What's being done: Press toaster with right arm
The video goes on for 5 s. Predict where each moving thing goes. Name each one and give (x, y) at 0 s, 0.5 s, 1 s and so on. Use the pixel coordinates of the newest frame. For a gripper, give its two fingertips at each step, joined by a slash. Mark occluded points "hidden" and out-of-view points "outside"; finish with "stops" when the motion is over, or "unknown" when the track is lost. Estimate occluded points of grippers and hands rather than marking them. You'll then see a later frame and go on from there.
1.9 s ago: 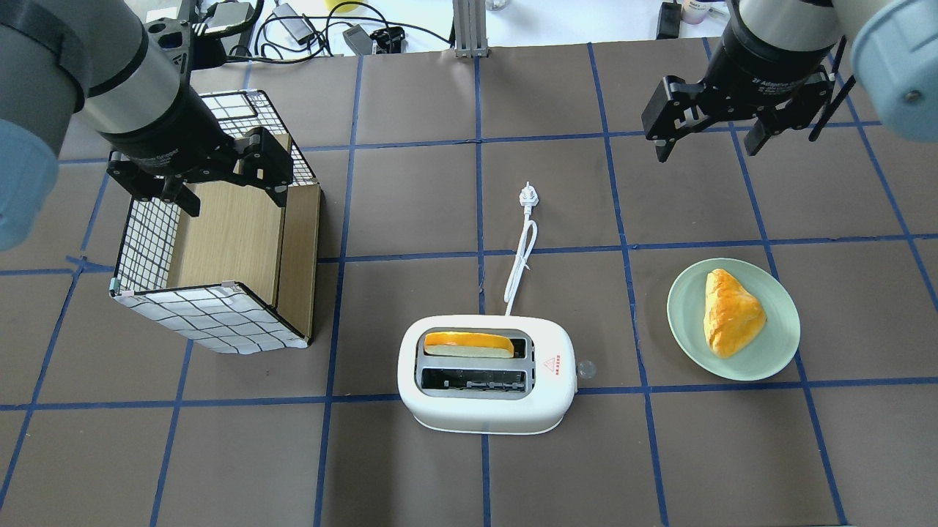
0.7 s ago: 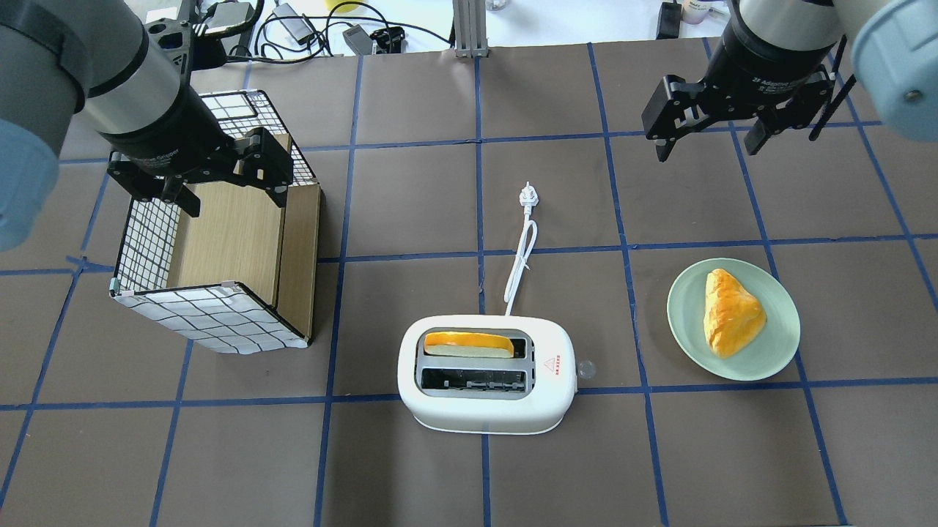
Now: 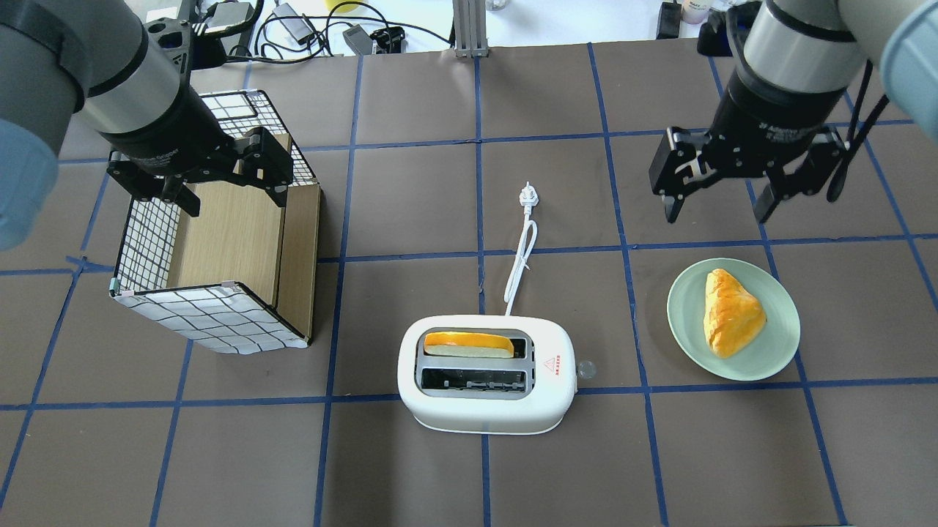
robot's right gripper: (674, 233)/(759, 235) (688, 332)/(744, 336) (676, 372)/(676, 372) (622, 382)/(622, 382) (604, 364)/(604, 364) (587, 358)/(587, 358) (586, 359)/(586, 359) (587, 364)/(587, 364) (584, 375)/(584, 375) stops

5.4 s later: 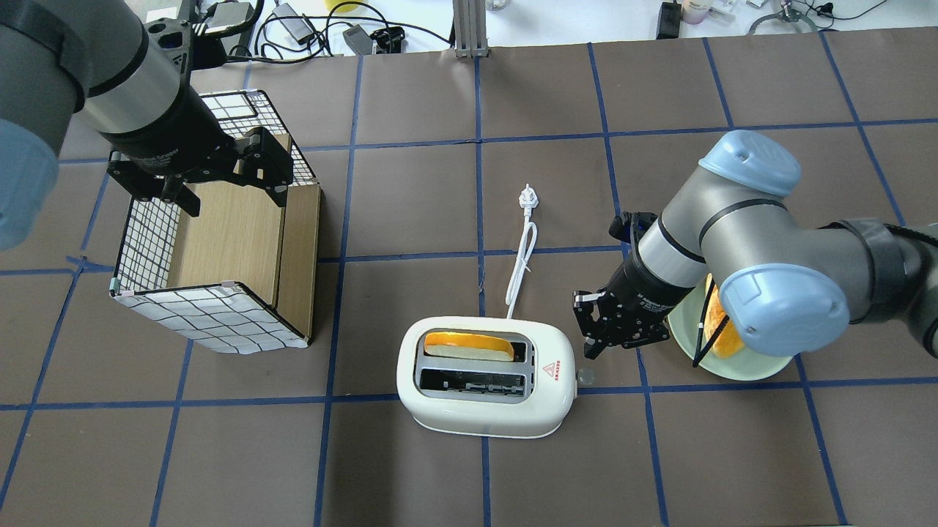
robot's right gripper: (588, 356)/(589, 356) (605, 301)/(616, 305) (624, 223)/(678, 232) (639, 179)/(717, 178) (659, 179)/(737, 164) (644, 179)/(726, 177) (636, 173)/(718, 173) (639, 138)/(720, 138) (641, 138)/(721, 139) (648, 135)/(728, 137) (657, 132)/(738, 135)

